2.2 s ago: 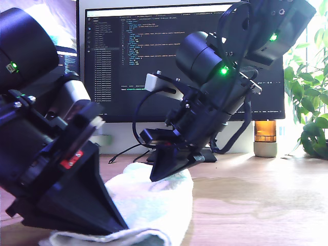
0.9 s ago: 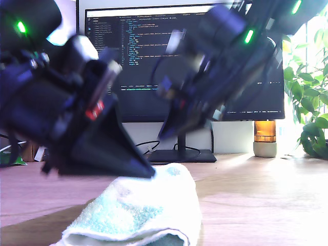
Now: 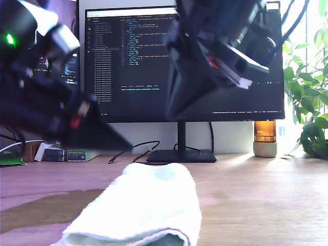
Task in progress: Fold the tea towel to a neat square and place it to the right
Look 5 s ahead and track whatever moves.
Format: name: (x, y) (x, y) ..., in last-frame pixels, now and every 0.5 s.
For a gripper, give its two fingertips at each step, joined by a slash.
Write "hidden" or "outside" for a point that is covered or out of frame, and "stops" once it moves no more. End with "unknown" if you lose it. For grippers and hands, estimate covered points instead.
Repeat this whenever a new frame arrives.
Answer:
left gripper: (130, 151)/(132, 148) (131, 162)/(133, 158) (132, 173)/(134, 168) (133, 171)/(135, 166) (135, 169)/(137, 164) (135, 168)/(138, 163) (130, 177)/(132, 173) (136, 183)/(138, 179) (143, 186)/(145, 184) (145, 187)/(146, 185) (145, 188)/(146, 186)
right gripper: (167, 115)/(170, 118) (159, 73)/(162, 76) (150, 31)/(154, 34) (186, 107)/(199, 122) (223, 184)/(243, 209) (200, 185)/(226, 226) (182, 200)/(221, 241) (178, 202)/(214, 245) (172, 203)/(206, 245) (166, 214)/(200, 245) (162, 225)/(186, 245)

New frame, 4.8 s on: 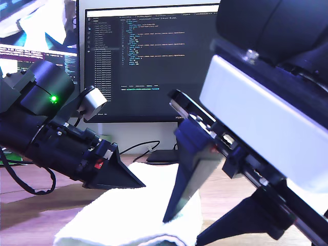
pastel tea towel: (145, 213) (139, 214) (123, 206) (132, 207) (138, 210) (142, 212) (143, 213) (144, 213) (151, 199) (159, 183) (169, 171)
left gripper: (145, 187)/(146, 186) (145, 190)/(146, 188) (145, 191)/(146, 189) (145, 191)/(147, 188) (146, 189)/(147, 186) (144, 181)/(146, 177) (146, 182)/(148, 177) (151, 189)/(153, 185) (154, 190)/(156, 187) (156, 189)/(158, 186) (158, 189)/(159, 186)
right gripper: (164, 222)/(195, 244) (159, 229)/(173, 245) (157, 197)/(157, 214) (181, 188)/(178, 213) (186, 191)/(184, 219) (188, 194)/(186, 223) (188, 195)/(186, 224) (187, 194)/(185, 224) (190, 176)/(189, 197) (194, 152)/(193, 164) (200, 136)/(199, 141)

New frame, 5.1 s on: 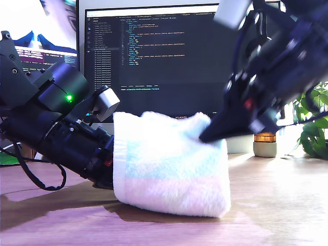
pastel tea towel: (171, 170) (167, 187) (169, 185) (169, 186) (168, 187) (167, 188) (167, 188) (167, 189) (169, 191) (171, 190) (172, 189)
left gripper: (158, 189)/(159, 186) (157, 189)/(158, 187) (157, 190)/(158, 187) (156, 193)/(158, 191) (127, 164)/(129, 161) (98, 135)/(100, 132) (119, 129)/(121, 126) (146, 162)/(148, 158) (158, 196)/(161, 193) (162, 195)/(165, 193) (165, 193)/(167, 191)
right gripper: (201, 135)/(200, 140) (190, 174)/(191, 178) (191, 172)/(193, 176) (188, 176)/(190, 179) (187, 176)/(189, 180) (186, 176)/(188, 180) (186, 176)/(188, 180) (185, 177)/(187, 180) (184, 178)/(187, 181) (184, 176)/(187, 180) (183, 174)/(186, 179)

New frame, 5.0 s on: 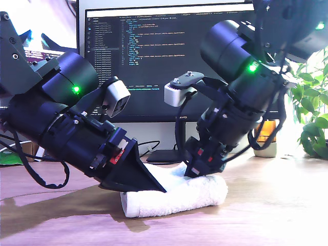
pastel tea towel: (172, 189) (172, 188) (172, 188) (166, 188) (166, 188) (165, 188) (165, 189) (167, 188) (174, 184) (180, 181) (202, 179)
left gripper: (165, 193)/(167, 191) (165, 193)/(167, 191) (165, 193)/(167, 191) (153, 184)/(155, 181) (145, 149)/(147, 145) (127, 137)/(131, 132) (103, 137)/(107, 131) (85, 139)/(89, 133) (76, 145)/(80, 138) (68, 151)/(72, 144) (63, 155)/(67, 148)
right gripper: (183, 174)/(186, 179) (194, 161)/(197, 165) (183, 132)/(186, 134) (166, 122)/(169, 126) (166, 119)/(169, 122) (159, 144)/(162, 147) (156, 164)/(159, 168) (157, 176)/(161, 180) (166, 176)/(170, 179) (175, 175)/(179, 178) (198, 175)/(202, 177)

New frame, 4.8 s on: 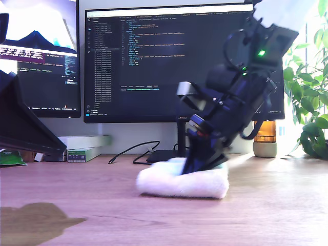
pastel tea towel: (183, 179) (229, 178) (274, 178) (299, 185) (323, 192) (327, 193) stops
left gripper: (63, 155)/(67, 148) (63, 155)/(67, 148) (63, 155)/(67, 148) (63, 153)/(67, 146) (63, 152)/(68, 144) (69, 141)/(74, 134) (61, 120)/(65, 114) (14, 110)/(17, 105) outside outside outside
right gripper: (180, 175)/(184, 177) (225, 174)/(229, 175) (269, 173)/(275, 173) (296, 173)/(299, 173) (323, 172)/(323, 172) (327, 128)/(327, 128) outside outside outside outside outside

